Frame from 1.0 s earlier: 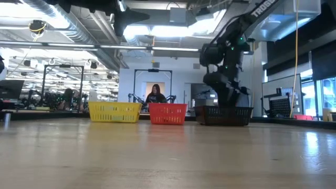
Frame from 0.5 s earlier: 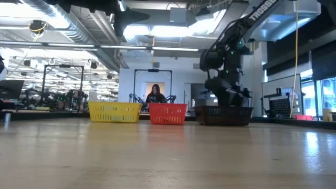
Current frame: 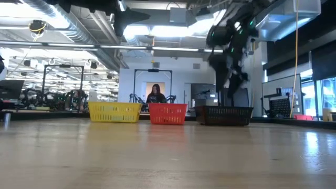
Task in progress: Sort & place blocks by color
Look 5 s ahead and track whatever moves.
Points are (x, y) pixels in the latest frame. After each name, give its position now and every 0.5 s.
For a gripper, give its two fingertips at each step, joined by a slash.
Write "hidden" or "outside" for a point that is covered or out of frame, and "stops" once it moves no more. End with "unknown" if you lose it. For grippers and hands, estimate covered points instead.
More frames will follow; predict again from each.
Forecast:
robot's left gripper: (151, 16)/outside (149, 10)/outside outside outside outside (85, 25)/(85, 25) (88, 37)/(88, 37) stops
robot's right gripper: (218, 93)/(229, 99) outside/(196, 21) outside/(192, 7) outside/(192, 7) outside/(192, 7) outside/(192, 9) outside/(196, 16) (238, 2)/(237, 3) (268, 16)/(268, 17) (283, 26)/(283, 26) (278, 36)/(276, 37)

